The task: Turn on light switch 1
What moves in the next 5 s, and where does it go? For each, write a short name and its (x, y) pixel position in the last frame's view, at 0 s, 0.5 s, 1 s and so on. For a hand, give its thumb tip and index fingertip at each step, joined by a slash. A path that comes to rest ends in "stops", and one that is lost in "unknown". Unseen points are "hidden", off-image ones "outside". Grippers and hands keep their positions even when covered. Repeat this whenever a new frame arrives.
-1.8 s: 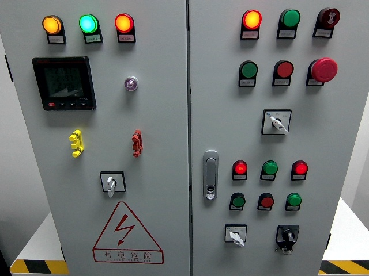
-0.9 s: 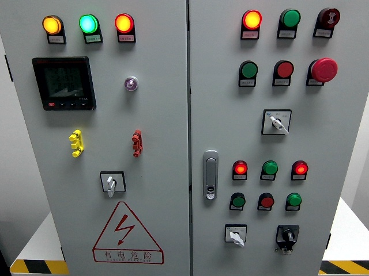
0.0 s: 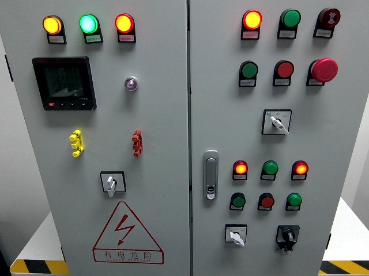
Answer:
left robot hand: outside outside outside outside outside (101, 249)/(98, 234) (111, 225)/(104, 213) (114, 208)/(106, 198) (113, 198)/(105, 191) (113, 193)/(106, 190) (114, 192)/(106, 191)

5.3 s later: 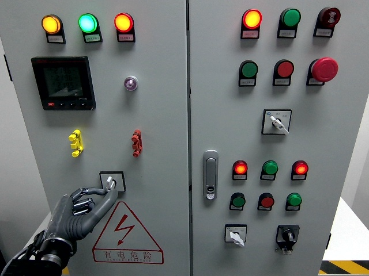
left robot hand: (115, 191)/(107, 191) (115, 189)/(106, 191) (115, 187)/(106, 190) (116, 186)/(107, 190) (117, 185)/(107, 190) (117, 185)/(107, 191) (117, 183)/(107, 189) (117, 183)/(107, 190) (116, 180)/(106, 188) stops

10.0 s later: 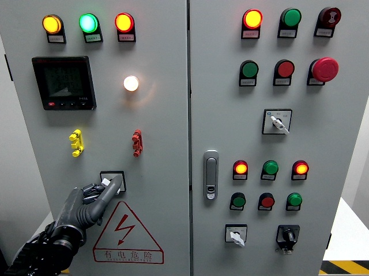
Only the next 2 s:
left robot hand: (119, 178)/(104, 188) (115, 183)/(103, 193) (111, 214)/(102, 223) outside outside

